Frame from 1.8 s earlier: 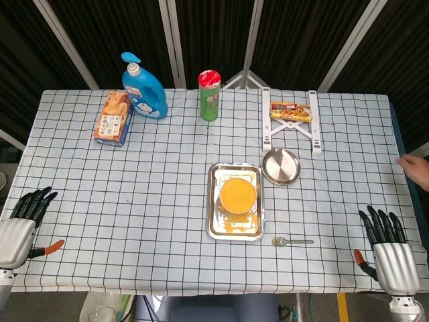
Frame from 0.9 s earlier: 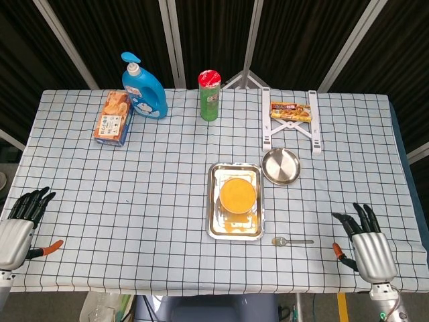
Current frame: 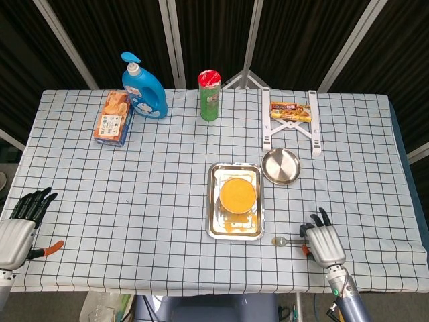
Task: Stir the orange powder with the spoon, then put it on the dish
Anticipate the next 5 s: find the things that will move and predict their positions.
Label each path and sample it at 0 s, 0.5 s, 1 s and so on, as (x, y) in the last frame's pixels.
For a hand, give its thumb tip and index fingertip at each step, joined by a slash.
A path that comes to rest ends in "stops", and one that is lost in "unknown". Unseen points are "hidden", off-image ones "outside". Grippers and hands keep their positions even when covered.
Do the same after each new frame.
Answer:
clear plastic spoon: (292, 241) (292, 241) (292, 241) (292, 241) (292, 243) (292, 242) (286, 225) (268, 205) (253, 198) (248, 197) (250, 195)
right robot hand: (304, 246)/(302, 236) (303, 244)/(302, 235) (303, 246)/(302, 237) (302, 246)/(302, 237) (302, 246)/(303, 240) (303, 244)/(304, 239) (298, 227)/(299, 222) (281, 207)/(281, 201) (265, 200)/(265, 195) (261, 200)/(260, 194) (262, 198)/(259, 184)

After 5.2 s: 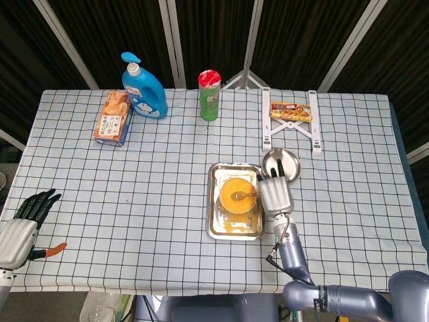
right robot hand: (263, 197)/(259, 178) (264, 197)/(260, 179) (267, 199)/(265, 186) (266, 200)/(264, 189) (261, 200)/(257, 187) (258, 199)/(254, 185) stops

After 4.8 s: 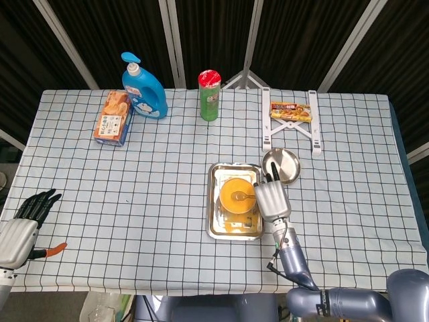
clear plastic spoon: (250, 197) (250, 193) (248, 192) (247, 193) (245, 197) (242, 203) (243, 198) (247, 195) (245, 202) hidden hidden
right robot hand: (258, 199)/(255, 184) (254, 196)/(251, 184) (250, 195)/(247, 184) (249, 195)/(246, 184) (246, 198)/(243, 187) (241, 203)/(237, 193) (243, 199)/(239, 189) (249, 196)/(245, 184) (245, 203)/(241, 192) (240, 209)/(235, 199) (239, 206)/(234, 195)

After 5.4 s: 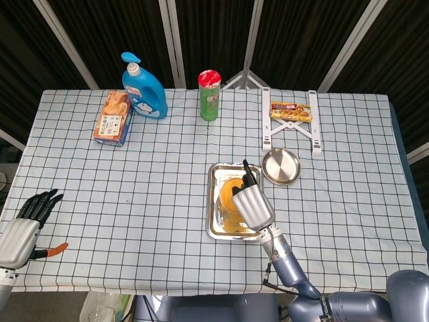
right robot hand: (239, 201)/(235, 188) (236, 209)/(231, 198) (241, 205)/(235, 193) (243, 201)/(237, 188) (240, 205)/(234, 192) (240, 207)/(235, 195) (245, 201)/(240, 187) (245, 196)/(240, 183) (245, 194)/(240, 182) (243, 199)/(238, 187) (242, 203)/(236, 191)

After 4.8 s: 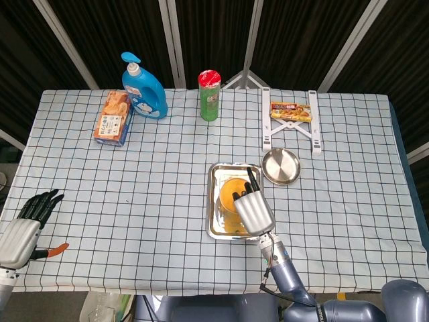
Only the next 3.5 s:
clear plastic spoon: hidden (247, 193) (248, 197) (262, 187) (297, 167) (298, 167) (295, 172) (295, 174)
right robot hand: (241, 206)/(235, 194) (245, 198)/(238, 185) (246, 199)/(239, 186) (260, 189)/(256, 178) (293, 170)/(294, 163) (298, 170)/(300, 165) (301, 174)/(308, 155) (310, 182)/(316, 149)

